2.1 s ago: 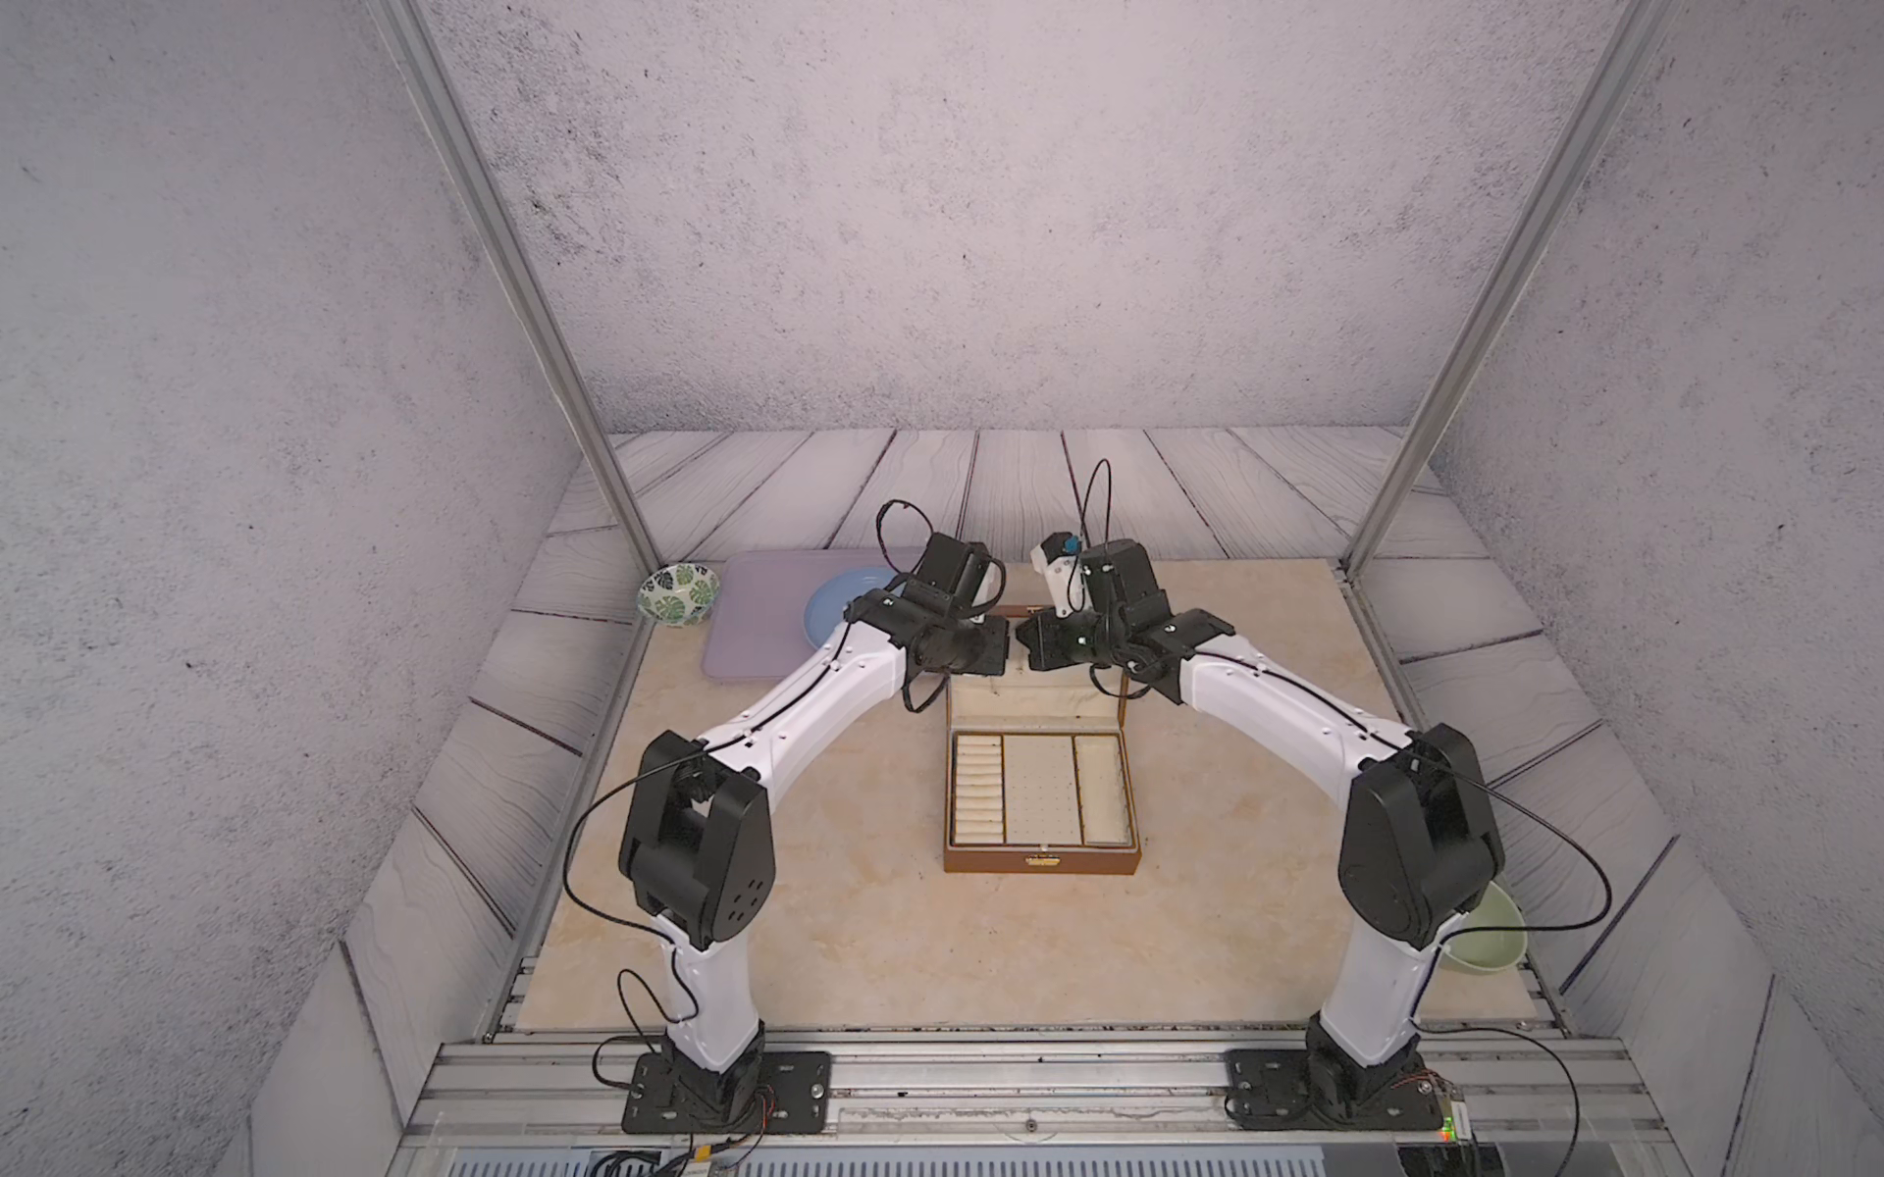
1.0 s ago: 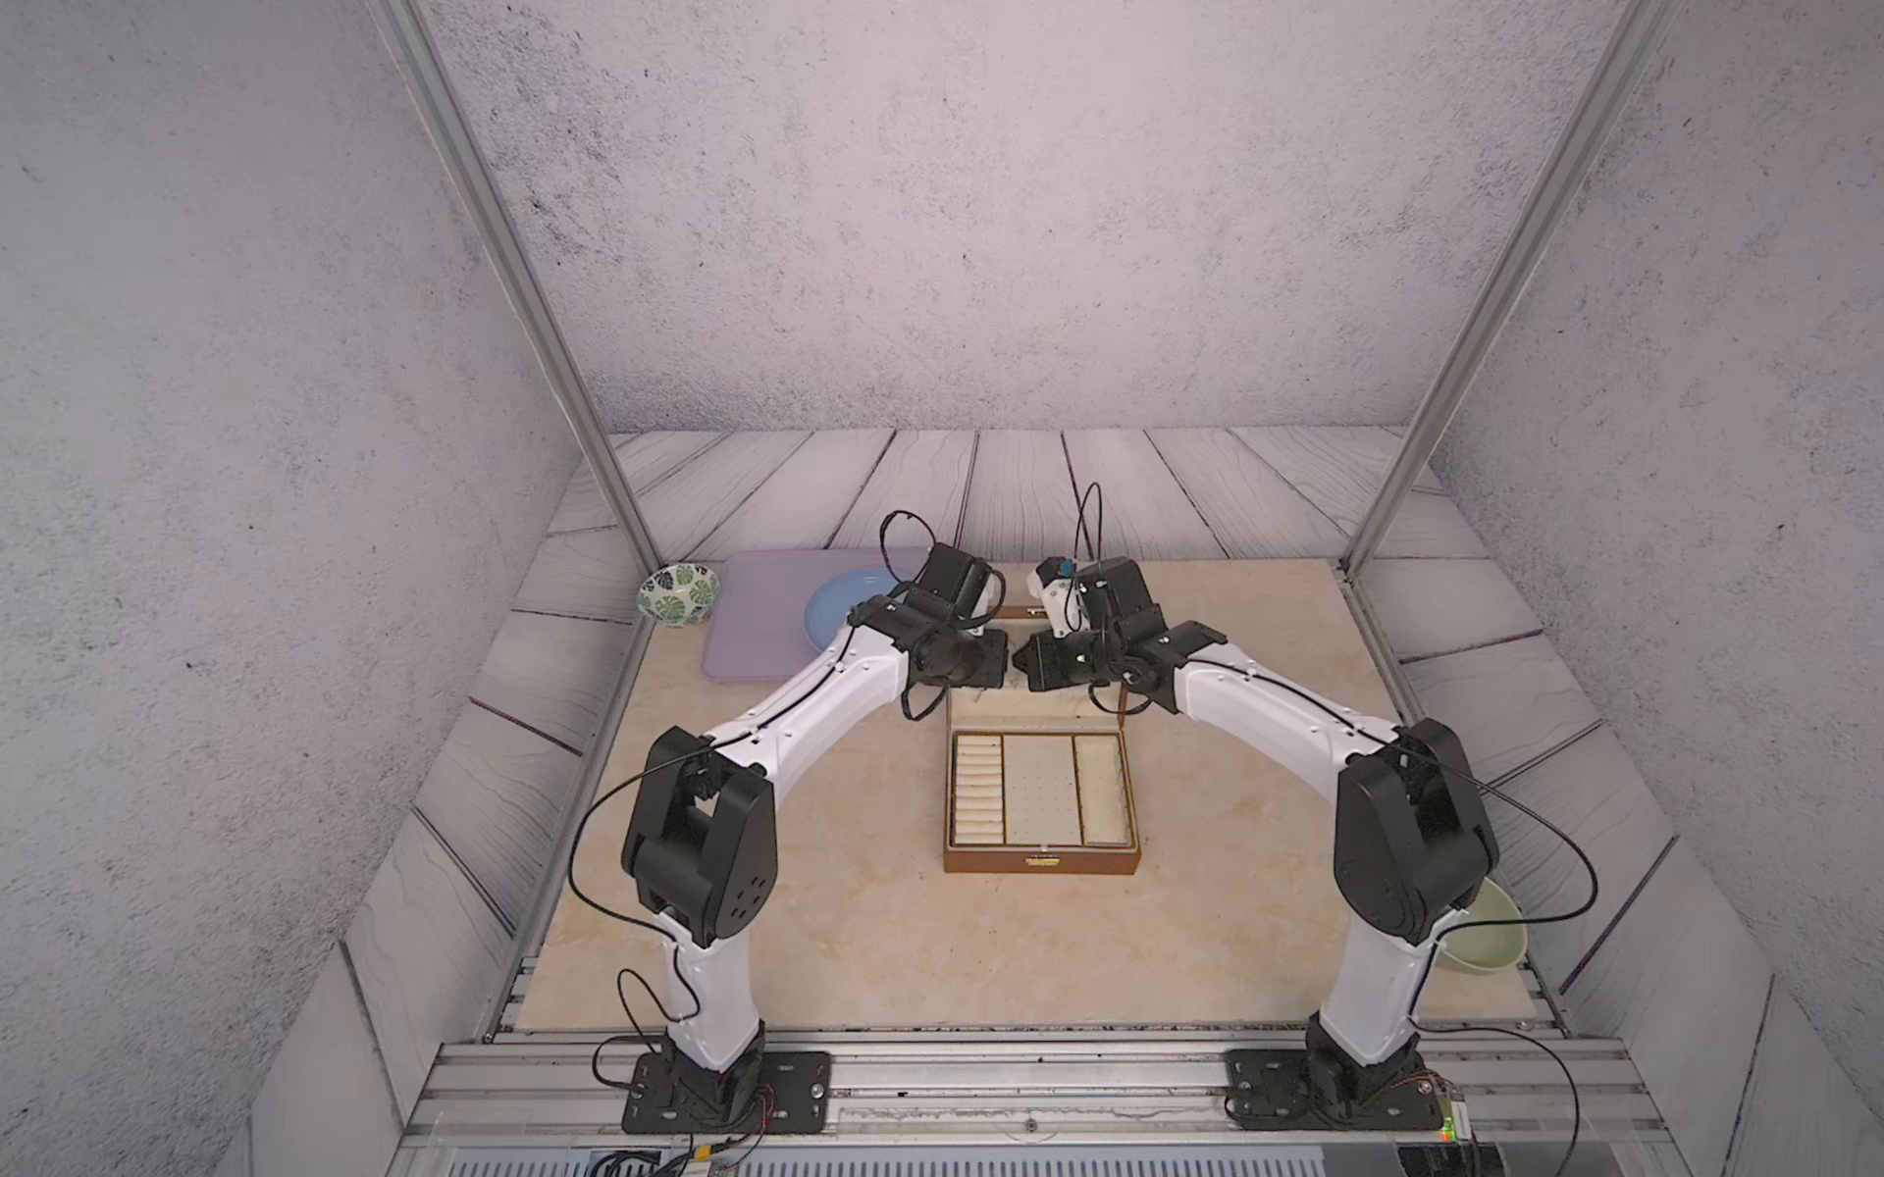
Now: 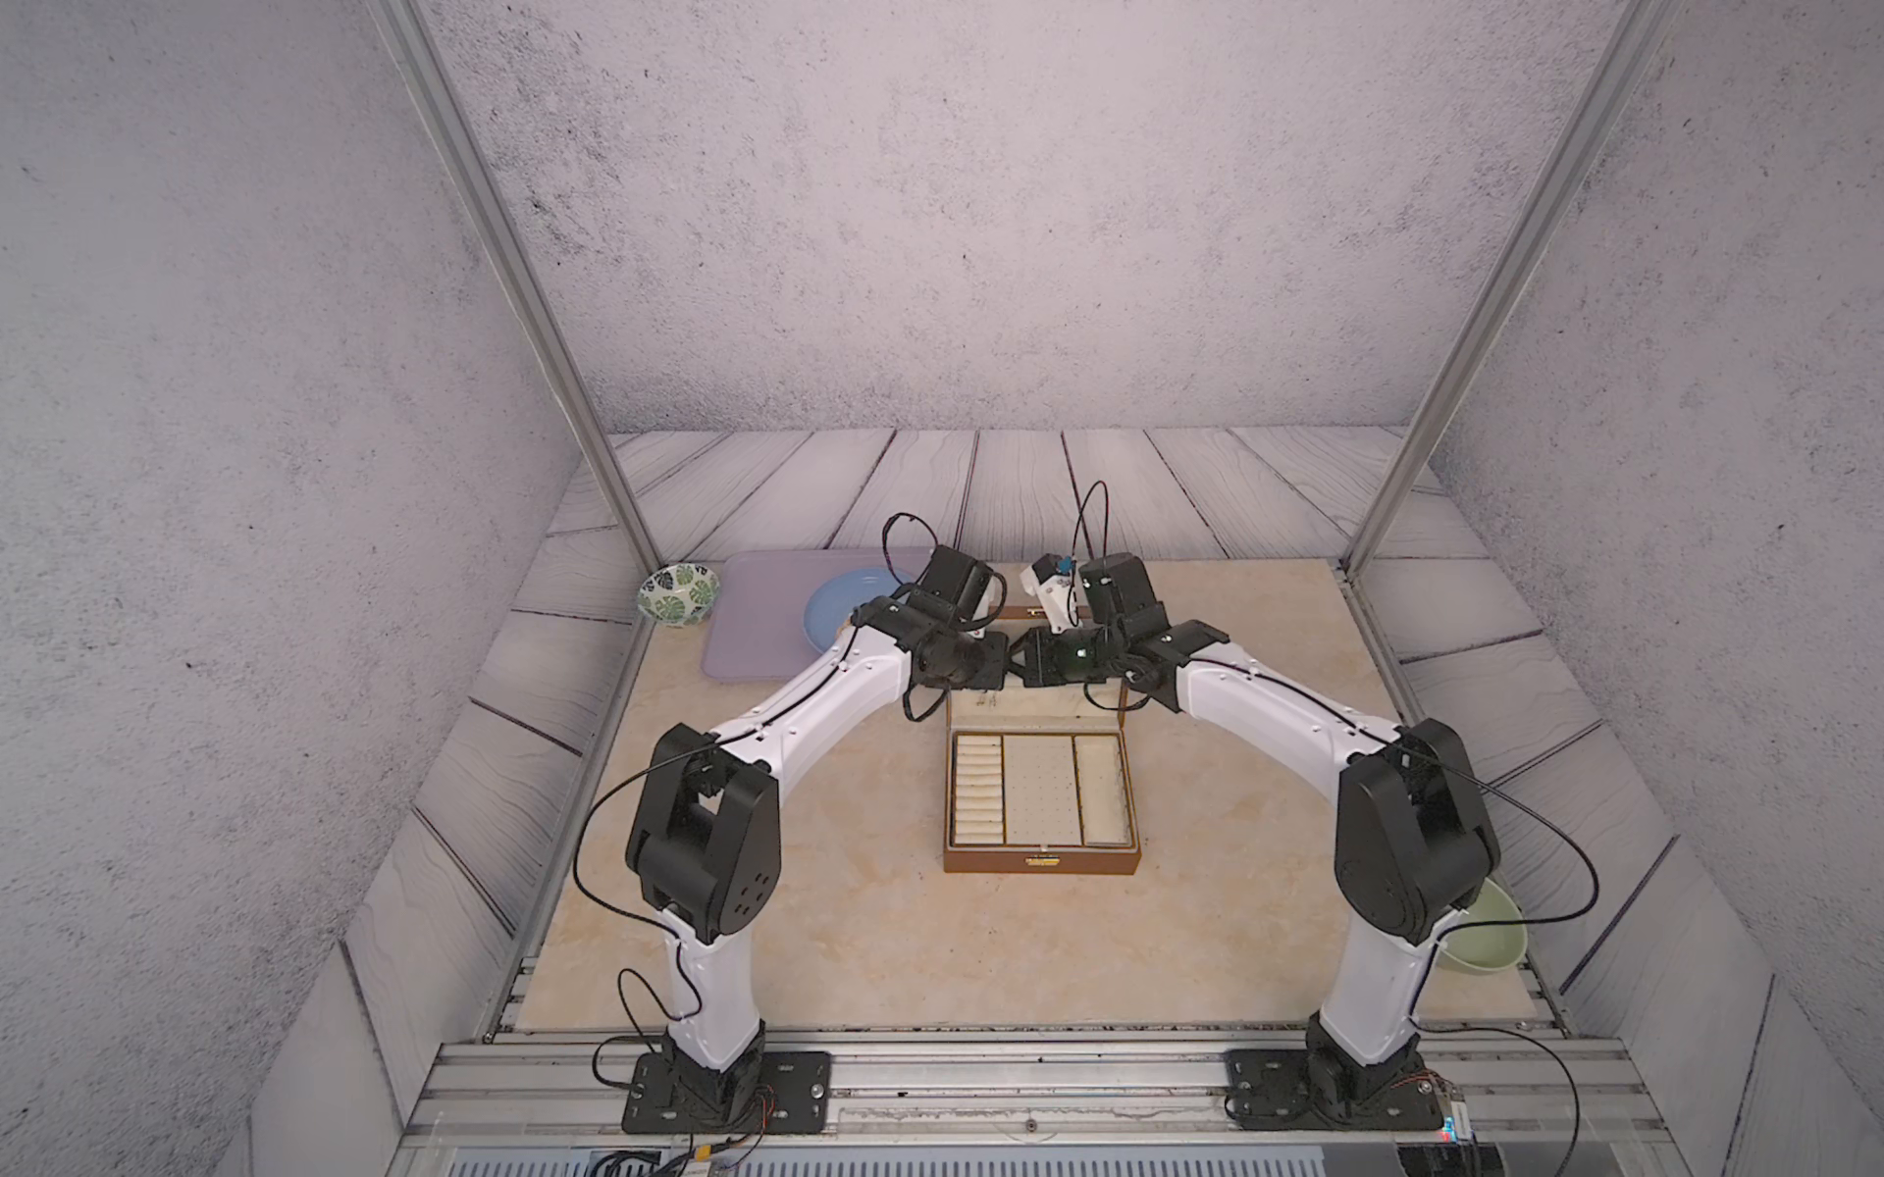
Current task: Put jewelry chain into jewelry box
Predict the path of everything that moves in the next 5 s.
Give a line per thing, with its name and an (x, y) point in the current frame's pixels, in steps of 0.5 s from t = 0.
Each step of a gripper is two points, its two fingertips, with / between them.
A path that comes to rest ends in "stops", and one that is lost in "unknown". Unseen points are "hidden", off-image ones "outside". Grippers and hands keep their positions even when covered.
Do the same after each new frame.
robot's left gripper: (992, 670)/(993, 670) (993, 674)/(993, 674) (985, 674)/(999, 675) (936, 666)/(962, 666) (880, 700)/(948, 695) (873, 706)/(942, 701) (872, 710)/(942, 704) (870, 711)/(939, 705) (869, 711)/(939, 705) (883, 732)/(952, 724) (903, 788)/(969, 776)
robot's right gripper: (998, 660)/(999, 660) (1009, 666)/(1011, 666) (1008, 670)/(1026, 667) (1030, 646)/(1056, 636) (997, 634)/(1031, 598) (997, 643)/(1023, 601) (999, 635)/(1023, 598) (1001, 624)/(1017, 598) (1018, 628)/(1045, 593) (1054, 692)/(1074, 661) (1064, 716)/(1076, 691)

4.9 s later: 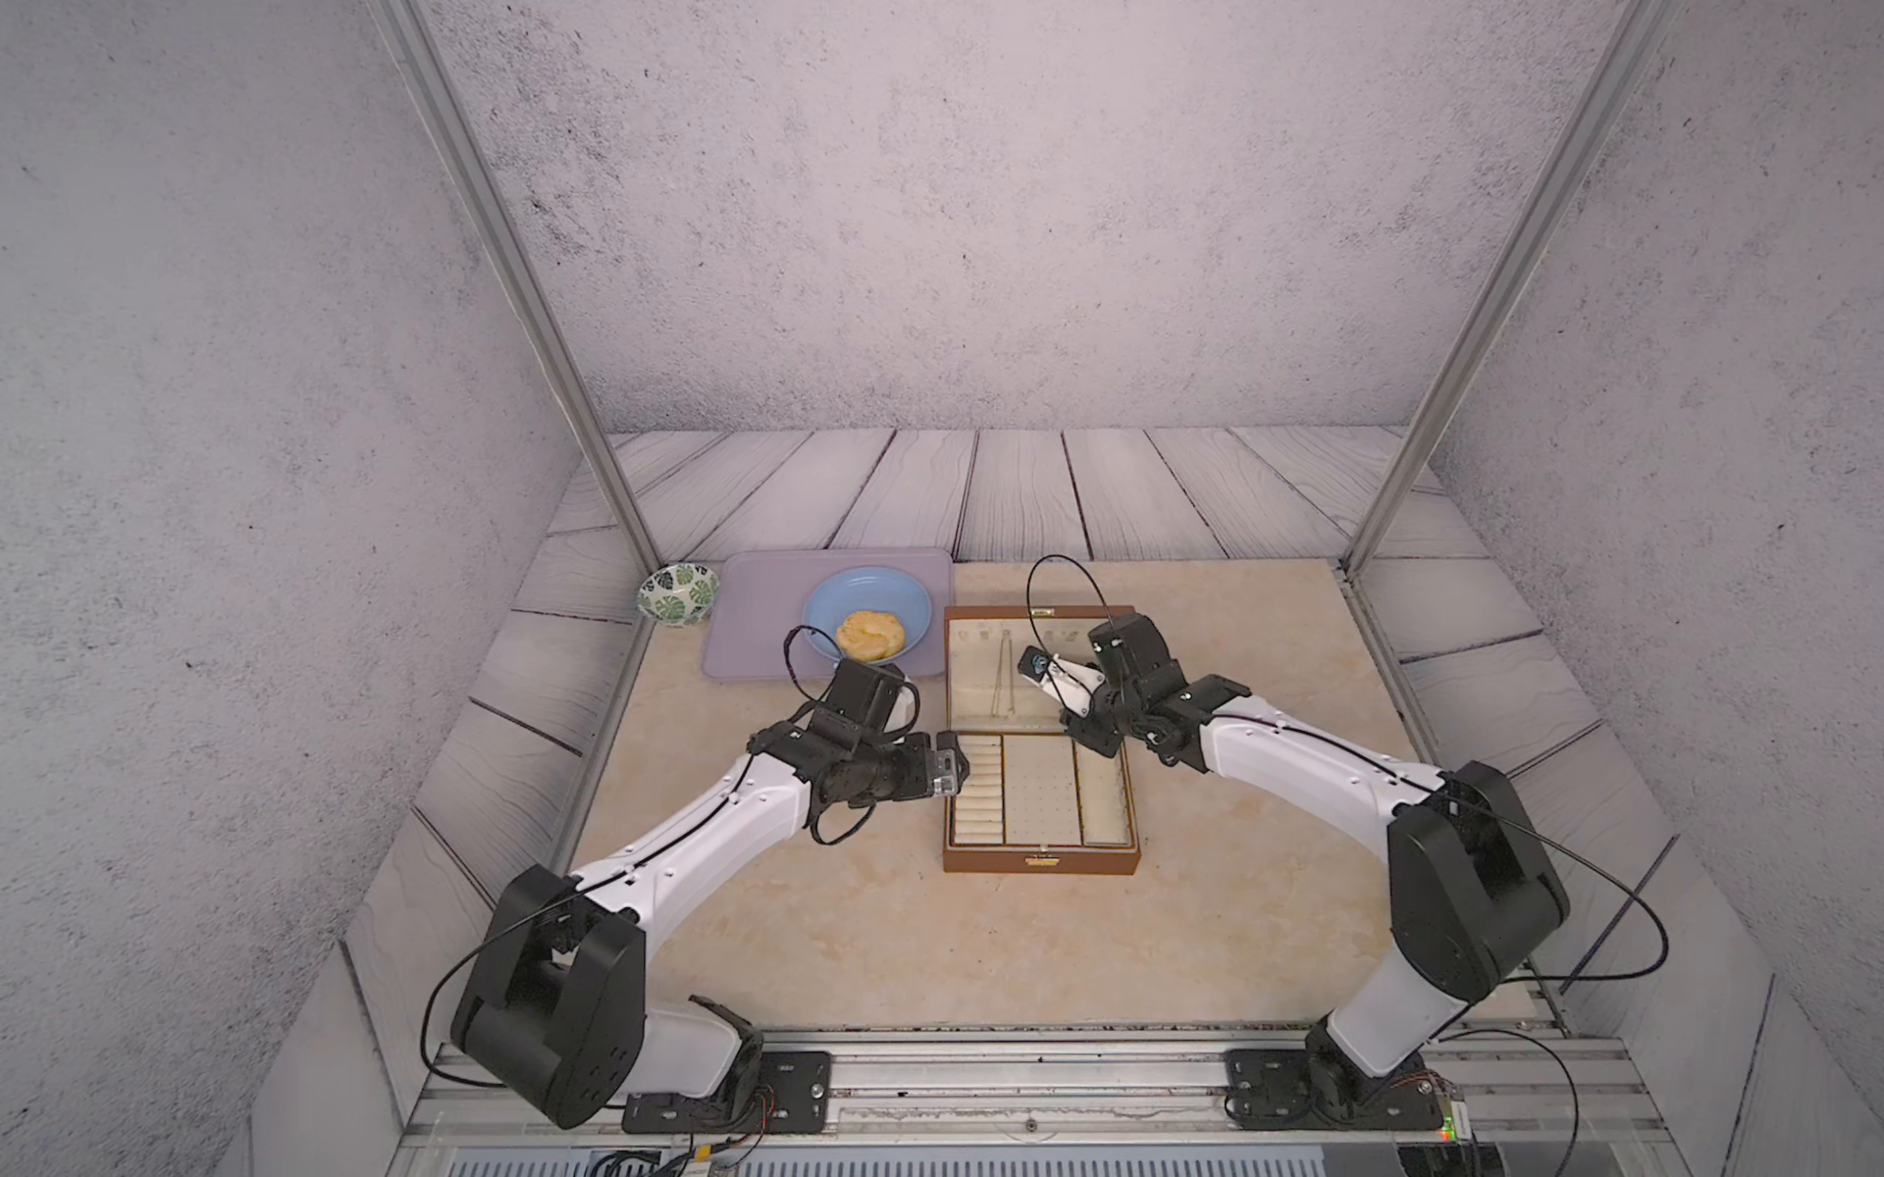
robot's left gripper: (900, 779)/(966, 769) (910, 789)/(974, 777) (910, 789)/(975, 777) (912, 796)/(979, 784) (918, 823)/(975, 815) stops
robot's right gripper: (1064, 713)/(1076, 689) (1063, 712)/(1074, 685) (1064, 712)/(1074, 686) (1062, 703)/(1073, 673) (1060, 706)/(1070, 674) (1050, 705)/(1059, 669) (1059, 717)/(1066, 682) (1074, 711)/(1080, 678) (1054, 711)/(1059, 679) (1034, 708)/(1039, 675) (1037, 710)/(1041, 677)

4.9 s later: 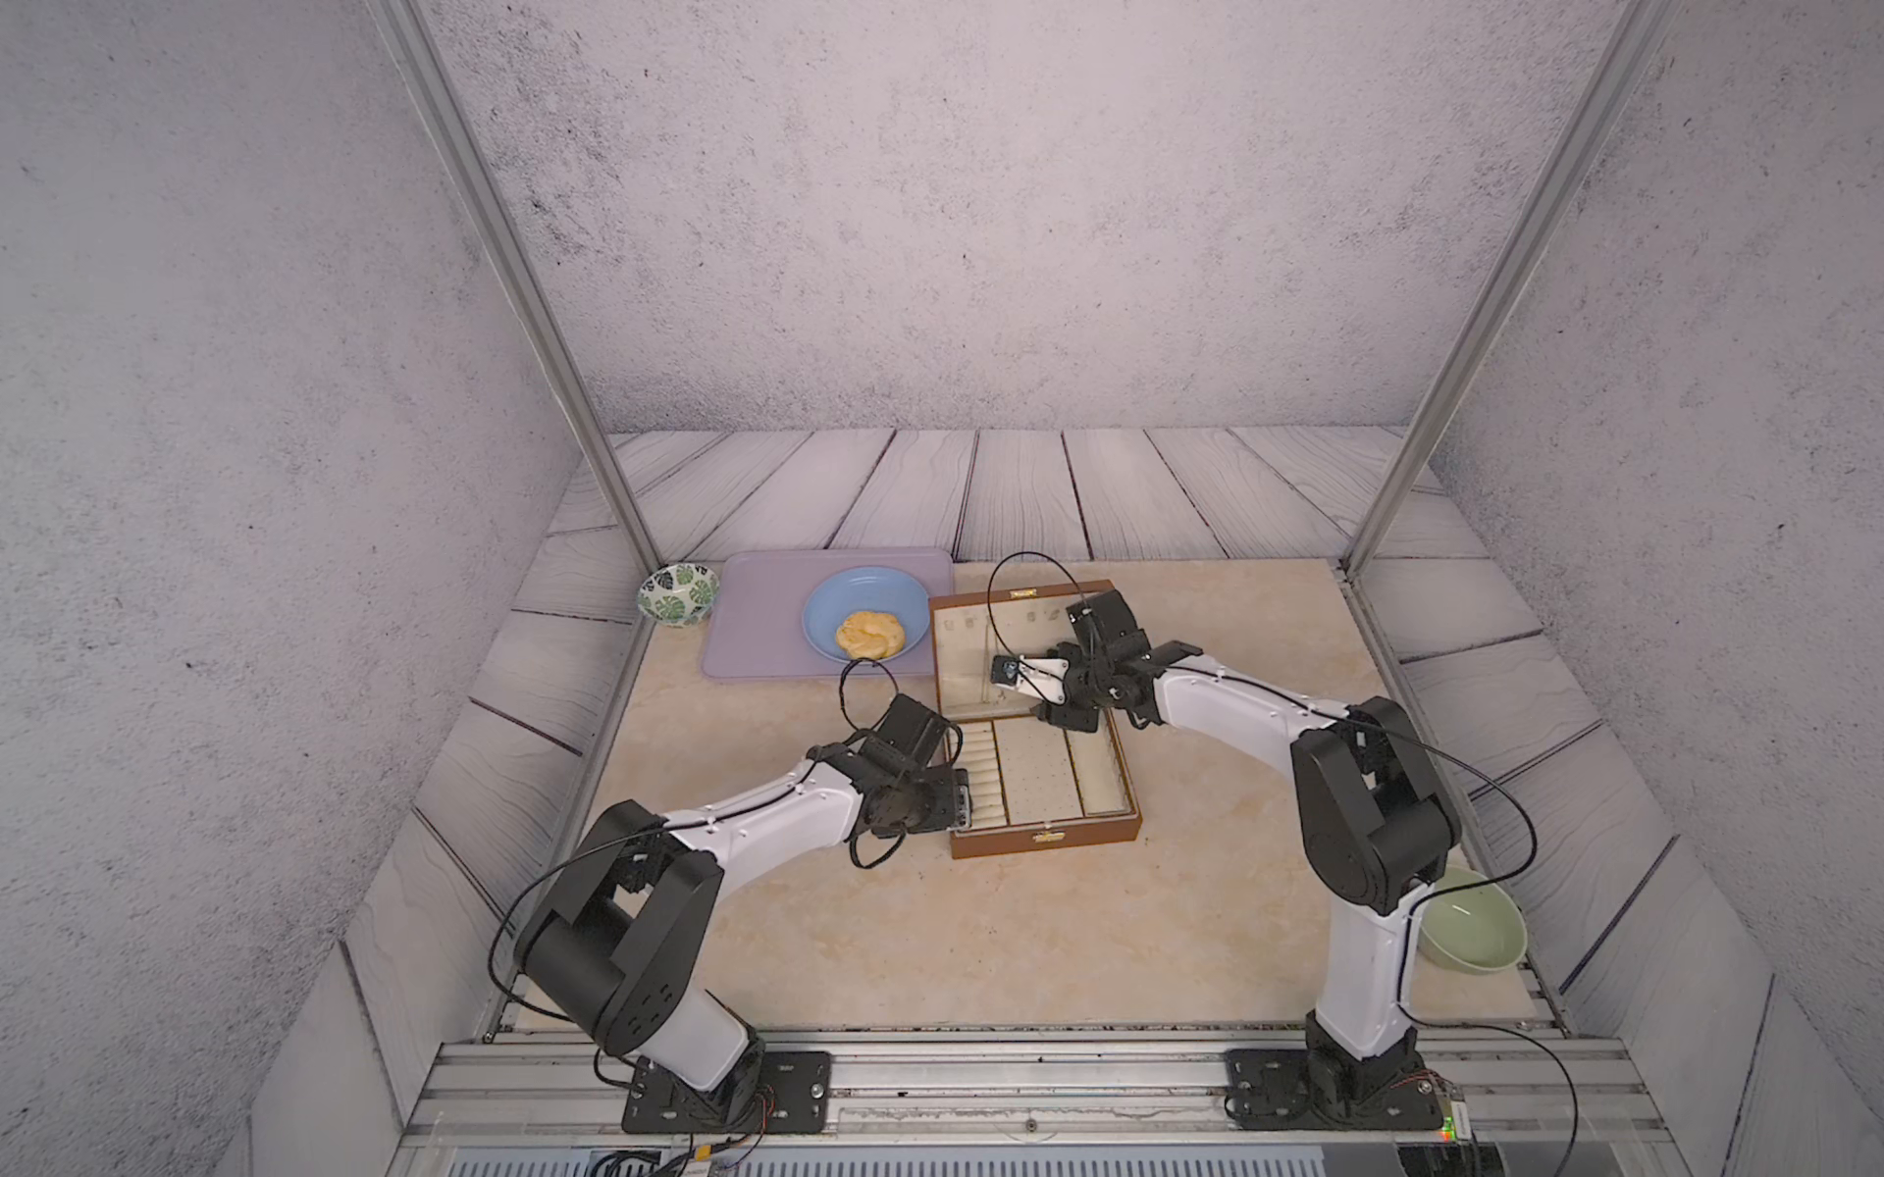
robot's left gripper: (918, 815)/(968, 808) (919, 815)/(968, 808) (919, 814)/(968, 808) (919, 814)/(967, 808) (910, 807)/(959, 801) (939, 733)/(977, 733) (963, 699)/(991, 699) (972, 682)/(996, 681) (981, 685)/(982, 685) (979, 665)/(979, 665) (982, 658)/(982, 658)

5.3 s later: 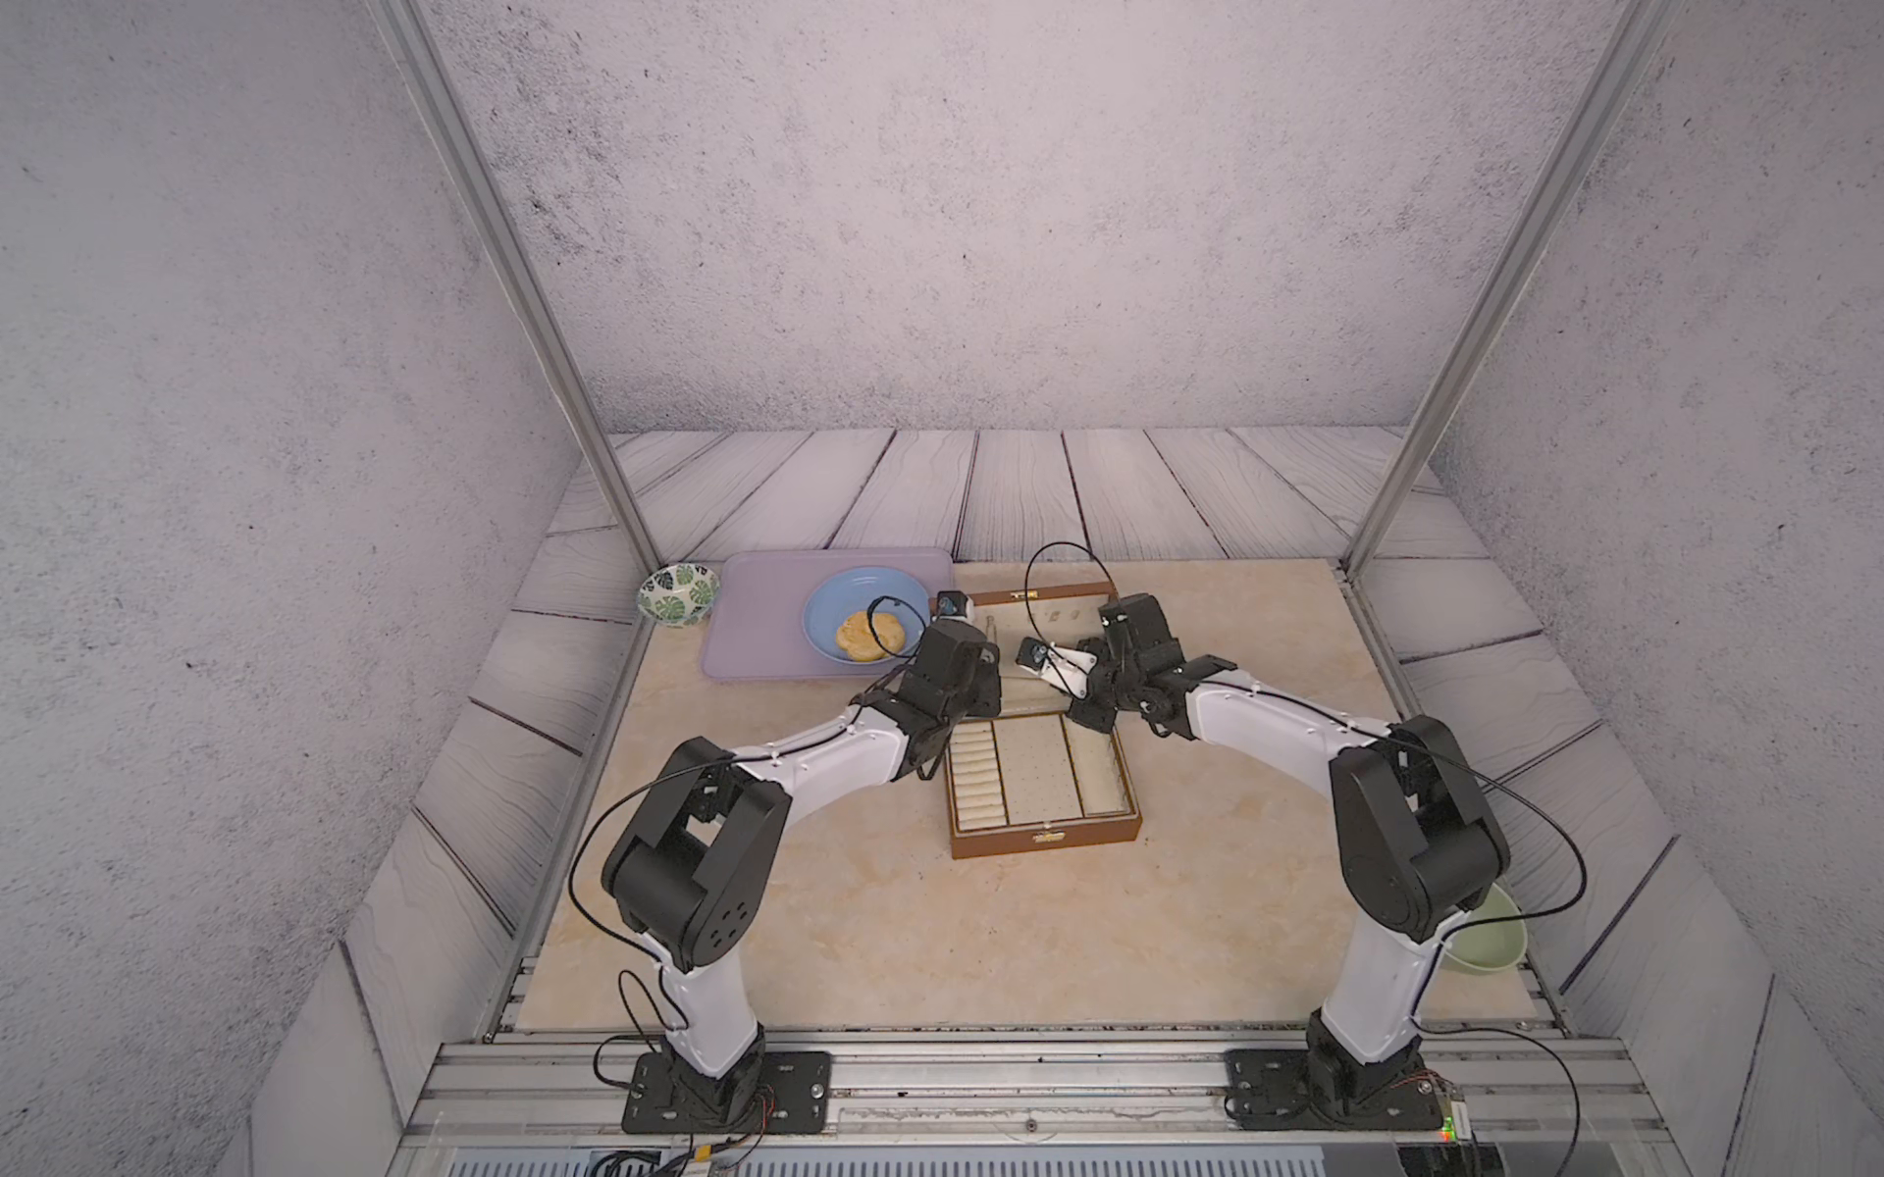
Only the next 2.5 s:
robot's left gripper: (971, 667)/(988, 667) (931, 639)/(965, 635) (863, 668)/(928, 660) (736, 718)/(816, 704) (706, 709)/(777, 701) (718, 736)/(789, 731)
robot's right gripper: (1051, 687)/(1052, 686) (1049, 691)/(1054, 678) (1061, 670)/(1088, 635) (1164, 718)/(1240, 694) (1221, 716)/(1297, 713) (1221, 721)/(1294, 721)

